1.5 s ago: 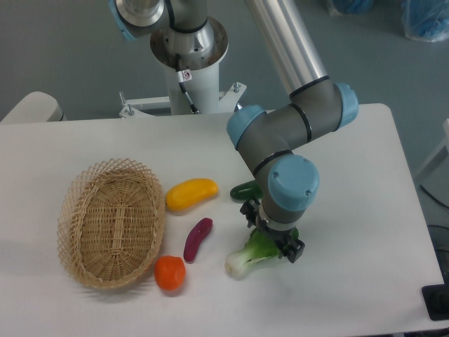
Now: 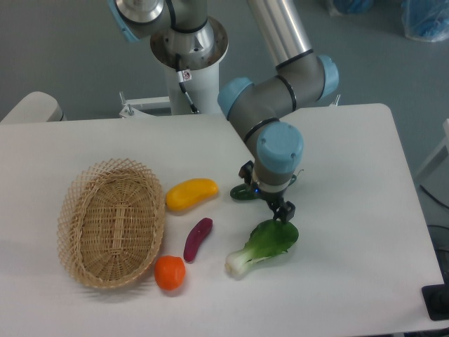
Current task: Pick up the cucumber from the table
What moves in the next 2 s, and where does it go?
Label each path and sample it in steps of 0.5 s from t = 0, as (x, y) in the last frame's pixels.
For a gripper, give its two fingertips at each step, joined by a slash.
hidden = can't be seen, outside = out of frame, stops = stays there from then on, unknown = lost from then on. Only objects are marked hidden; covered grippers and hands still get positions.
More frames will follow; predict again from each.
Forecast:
dark green cucumber: (263, 187) (263, 187) (263, 188) (267, 194) (280, 203)
gripper: (276, 215)/(251, 188) (281, 207)/(262, 178) (271, 204)/(252, 176) (268, 195)/(265, 190) (281, 203)/(279, 199)

